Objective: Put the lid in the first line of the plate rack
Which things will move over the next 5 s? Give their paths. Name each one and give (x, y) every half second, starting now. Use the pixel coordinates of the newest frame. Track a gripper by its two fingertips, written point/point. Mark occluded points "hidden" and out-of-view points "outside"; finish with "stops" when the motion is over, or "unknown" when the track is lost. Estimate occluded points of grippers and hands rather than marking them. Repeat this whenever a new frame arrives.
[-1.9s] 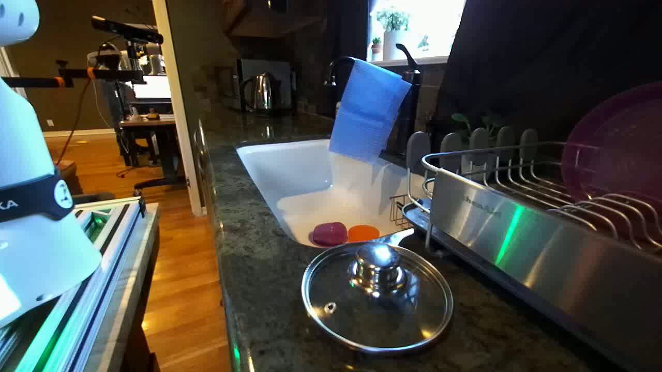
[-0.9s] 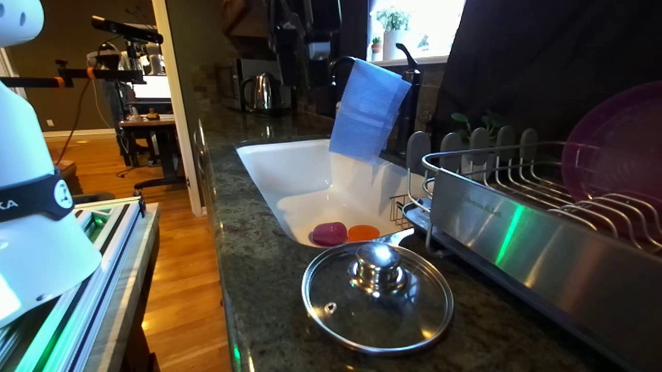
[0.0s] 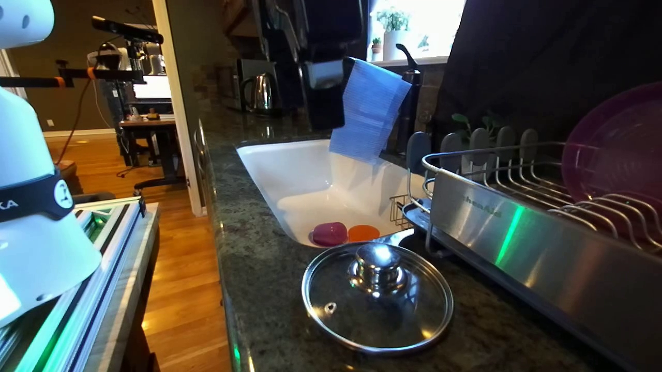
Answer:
gripper: (325, 128)/(294, 109) (379, 218)/(327, 177) (394, 222)/(336, 181) (417, 247)/(361, 201) (417, 274)/(365, 225) (401, 281)/(360, 233) (386, 298)/(354, 245) (401, 305)/(363, 251) (410, 298)/(372, 251) (392, 281)/(350, 236) (385, 291)/(345, 243)

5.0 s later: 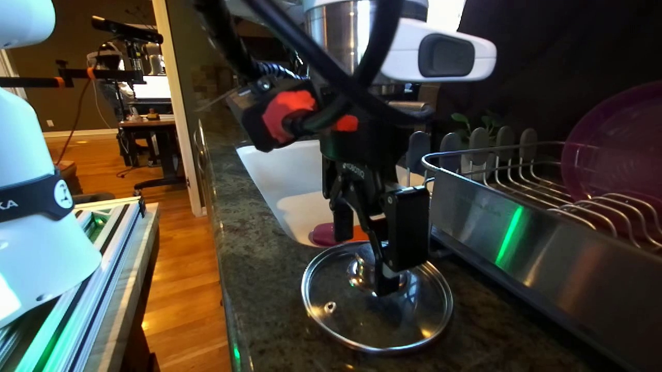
glass pot lid with steel knob: (378, 296) (378, 296) (380, 296) (382, 297) (384, 298) (384, 298) (386, 299) (389, 274) (392, 244) (395, 214) (445, 123)
gripper: (385, 291)/(345, 243) (395, 307)/(348, 254) (425, 295)/(366, 246) (426, 283)/(368, 237) (426, 283)/(368, 237) (419, 285)/(366, 241) (401, 286)/(370, 258) (400, 281)/(372, 256) (395, 252)/(365, 229) (403, 185)/(368, 171) (449, 87)/(409, 87)

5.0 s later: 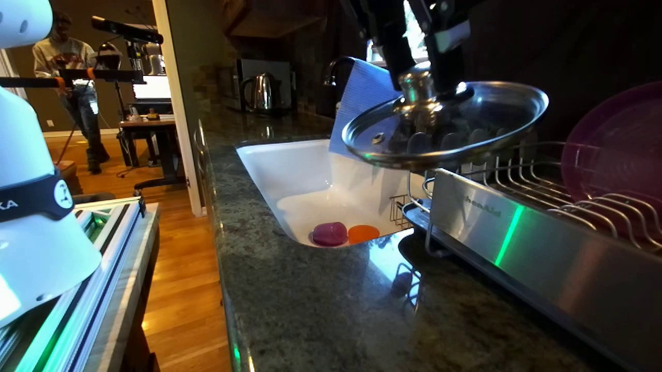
glass pot lid with steel knob: (445, 123) (519, 48) (573, 38) (596, 49) (588, 79) (578, 97) (569, 89) (579, 83) (568, 116) (616, 146) (629, 165)
gripper: (449, 87)/(409, 87) (525, 13)/(480, 23) (585, 7)/(532, 17) (623, 2)/(569, 9) (613, 53)/(572, 40) (595, 85)/(564, 64) (557, 91)/(551, 59) (559, 89)/(573, 51) (540, 121)/(571, 89) (606, 142)/(647, 104) (614, 158)/(659, 121)

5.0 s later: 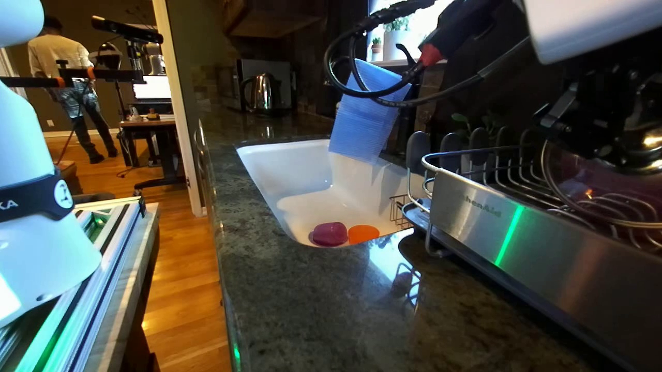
glass pot lid with steel knob: (629, 165) (623, 153) (611, 153) (611, 152) (609, 141) (609, 110) (607, 110) (603, 144) (603, 167) (604, 181) (606, 195)
gripper: (614, 158)/(659, 121) (604, 153)/(642, 116) (572, 156)/(602, 124) (577, 157)/(609, 124) (576, 153)/(608, 119) (586, 105)/(619, 64) (571, 121)/(603, 83) (564, 152)/(597, 117) (563, 172)/(597, 140) (574, 181)/(647, 117) (592, 102)/(660, 11)

